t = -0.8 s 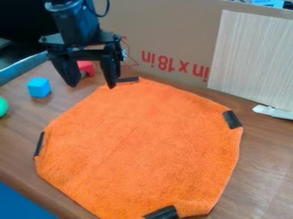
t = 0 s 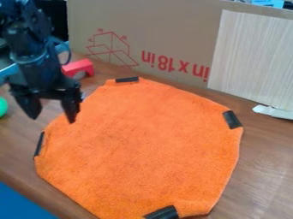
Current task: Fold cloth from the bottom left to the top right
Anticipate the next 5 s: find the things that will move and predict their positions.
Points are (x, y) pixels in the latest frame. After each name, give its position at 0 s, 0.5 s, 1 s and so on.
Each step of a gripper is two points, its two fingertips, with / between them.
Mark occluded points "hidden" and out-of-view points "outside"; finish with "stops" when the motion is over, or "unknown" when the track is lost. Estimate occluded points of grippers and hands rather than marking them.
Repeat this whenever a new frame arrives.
orange cloth: (140, 148) (140, 148) (140, 148) (140, 148) (140, 148) (143, 148) (160, 145) (171, 143) (178, 136) (184, 137) (190, 137)
black robot gripper: (34, 119)/(72, 123) (28, 130)/(66, 132) (23, 141)/(59, 141) (17, 152)/(53, 150) (28, 151)/(49, 149) (48, 142)/(55, 140) (97, 120)/(103, 119) (151, 113)/(157, 112) (189, 109)/(195, 108) (198, 116)/(211, 113) (207, 122)/(227, 118)

